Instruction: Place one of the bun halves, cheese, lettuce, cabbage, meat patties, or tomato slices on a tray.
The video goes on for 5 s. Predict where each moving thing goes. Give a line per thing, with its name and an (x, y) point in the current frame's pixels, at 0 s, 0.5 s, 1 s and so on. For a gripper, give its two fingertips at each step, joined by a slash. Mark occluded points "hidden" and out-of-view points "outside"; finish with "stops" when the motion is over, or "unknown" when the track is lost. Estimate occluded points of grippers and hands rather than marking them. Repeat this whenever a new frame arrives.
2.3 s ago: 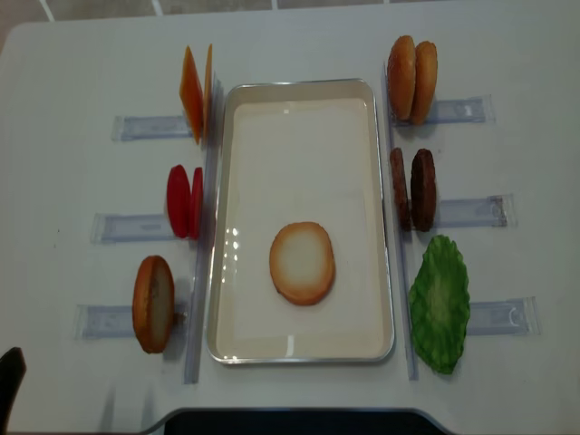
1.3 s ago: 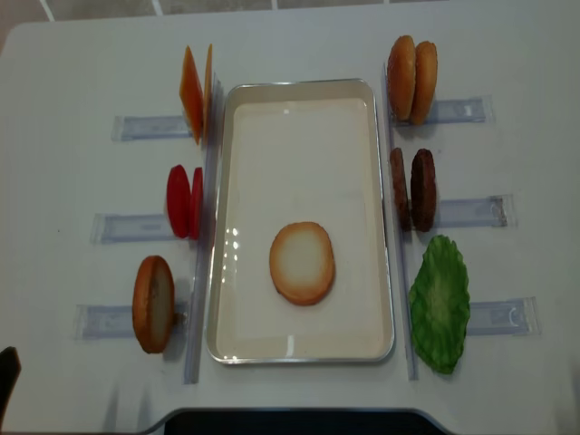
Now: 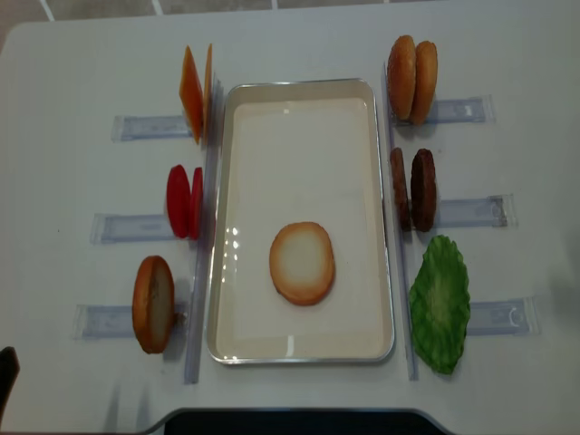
green lettuce leaf: (441, 304) (441, 304) (441, 304) (441, 304) (441, 304) (441, 304) (441, 304) (441, 303) (444, 284) (450, 253) (455, 223)
right gripper: outside outside (529, 215)/(578, 217) (479, 249)/(538, 252) (459, 263)/(516, 263) (444, 275)/(501, 272) (440, 283)/(497, 279) (444, 287)/(494, 284) (453, 267)/(479, 265) (465, 238)/(477, 237) (474, 213)/(486, 214)

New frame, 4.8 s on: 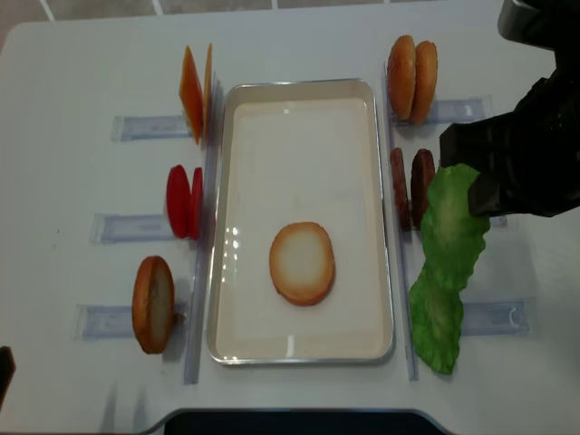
green lettuce leaf: (455, 226) (452, 217) (350, 192) (294, 234) (270, 234) (277, 228) (280, 235) (281, 243) (286, 249) stops
right gripper: (474, 213)/(487, 213) (469, 213)/(482, 214) (367, 192)/(380, 196) (303, 224)/(313, 227) (275, 225)/(285, 227) (281, 220)/(291, 222) (285, 227)/(294, 228) (290, 234)/(300, 235) (301, 240)/(311, 240) (304, 241)/(314, 241) (302, 241)/(319, 242)

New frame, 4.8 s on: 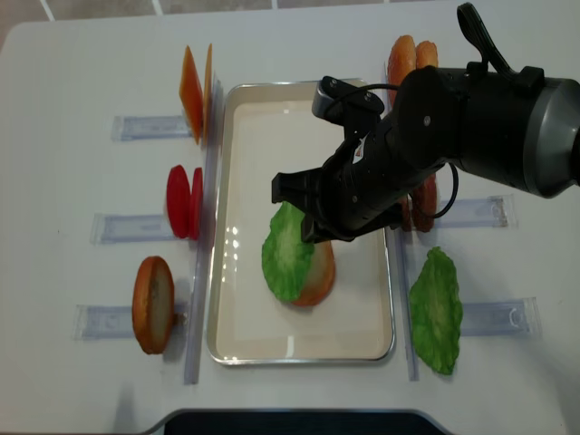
green lettuce leaf: (288, 250) (292, 254) (304, 259) stops
right gripper: (304, 241)/(314, 241) (301, 240)/(326, 243) (310, 246)/(349, 249) (316, 240)/(364, 243) (323, 233)/(379, 237) (352, 208)/(414, 211) (391, 177)/(458, 177) (482, 116)/(543, 123) (569, 99)/(578, 102) (575, 109)/(578, 112) outside

